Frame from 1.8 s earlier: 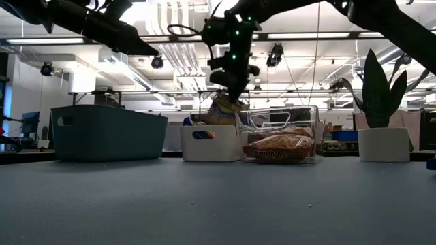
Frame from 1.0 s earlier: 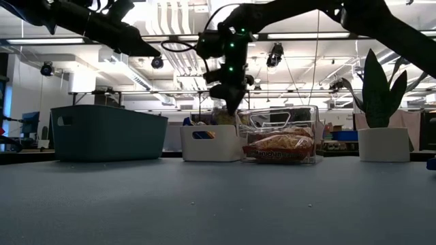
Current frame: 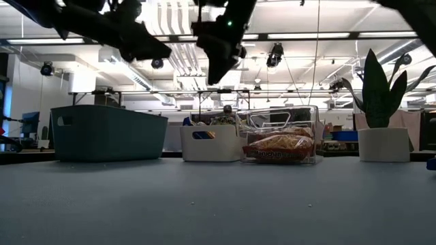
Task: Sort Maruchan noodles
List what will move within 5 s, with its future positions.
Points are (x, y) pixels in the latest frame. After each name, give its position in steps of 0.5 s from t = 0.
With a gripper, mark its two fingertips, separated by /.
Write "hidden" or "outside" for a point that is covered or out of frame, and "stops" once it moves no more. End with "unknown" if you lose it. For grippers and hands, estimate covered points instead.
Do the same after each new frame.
robot's left gripper: (168, 55)/(169, 51) (189, 81)/(193, 74) (207, 115)/(214, 112) (205, 125)/(213, 125) (206, 128)/(214, 128) (209, 128)/(210, 128) (206, 126)/(206, 126) (212, 100)/(212, 100) (197, 55)/(197, 55) (188, 41)/(188, 41) (189, 43)/(189, 43)
robot's right gripper: (211, 84)/(215, 83) (224, 64)/(227, 65) (260, 31)/(262, 35) (267, 30)/(267, 35) (267, 30)/(267, 36) (268, 28)/(267, 34) (268, 28)/(267, 34) (267, 28)/(268, 35) (292, 7)/(292, 25) outside outside

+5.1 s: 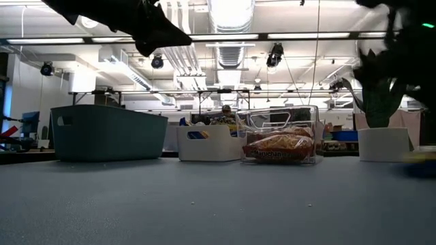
blue and yellow ramen packet: (422, 165) (354, 162) (326, 161) (326, 161) (326, 160) (316, 160) (308, 161) (302, 161) (300, 159) (298, 152) (297, 149)
robot's left gripper: (190, 42)/(190, 42) (194, 46)/(194, 46) (227, 62)/(227, 62) (269, 111)/(269, 111) (279, 148)/(279, 148) (270, 149)/(270, 149) (256, 139)/(256, 139) (252, 156)/(252, 156) (244, 164)/(244, 164) (242, 166)/(242, 166) (244, 155)/(244, 155)
robot's right gripper: outside (311, 67)/(311, 67) (357, 123)/(357, 123) (352, 130)/(353, 130) (352, 133)/(361, 152) (333, 146)/(349, 170) (318, 138)/(332, 165) (313, 136)/(327, 165) (298, 139)/(312, 170) (293, 136)/(301, 159) (294, 140)/(299, 154)

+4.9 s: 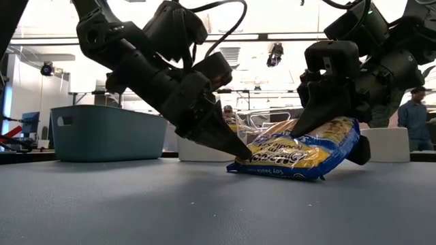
blue and yellow ramen packet: (298, 150) (293, 148) (267, 128) (245, 109) (238, 101) (234, 99) (223, 86) (205, 63) (213, 92) (215, 110) (215, 112)
robot's left gripper: (244, 156)/(244, 156) (235, 138)/(235, 138) (211, 70)/(211, 70) (200, 76)/(195, 65) (217, 88)/(215, 75) (222, 86)/(222, 82) (214, 78)/(213, 74) (198, 56)/(200, 56) (207, 87)/(210, 87) (209, 103)/(213, 103) (208, 106)/(212, 105)
robot's right gripper: (294, 139)/(299, 154) (293, 140)/(295, 152) (272, 117)/(271, 126) (249, 99)/(247, 102) (244, 92)/(242, 93) (241, 88)/(240, 91) (248, 67)/(246, 75) (258, 19)/(260, 30) (252, 31)/(256, 39) (251, 32)/(256, 42) (252, 34)/(256, 44)

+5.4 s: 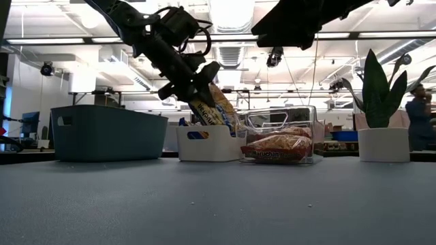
blue and yellow ramen packet: (215, 113) (219, 124) stops
robot's left gripper: (206, 107)/(212, 105) (203, 105)/(211, 103) (200, 74)/(205, 71) (183, 46)/(185, 39) (145, 39)/(143, 31) (121, 38)/(117, 29) (121, 49)/(117, 41) (121, 54)/(117, 47) (121, 61)/(118, 53) (122, 62)/(118, 54) (123, 65)/(119, 58)
robot's right gripper: (252, 33)/(257, 44) (252, 35)/(257, 45) (256, 44)/(260, 53) (253, 60)/(256, 62) (246, 43)/(246, 43) (262, 44)/(262, 44) (301, 50)/(301, 50) (331, 46)/(331, 46) (336, 57)/(336, 57) (338, 93)/(338, 93) (338, 100)/(338, 100)

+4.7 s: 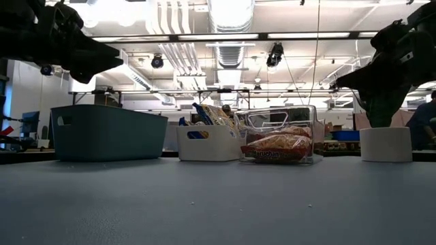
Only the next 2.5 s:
robot's left gripper: (122, 63)/(118, 56) (123, 67)/(120, 60) (124, 71)/(121, 65) (125, 77)/(122, 70) (126, 81)/(122, 75) (126, 82)/(123, 76)

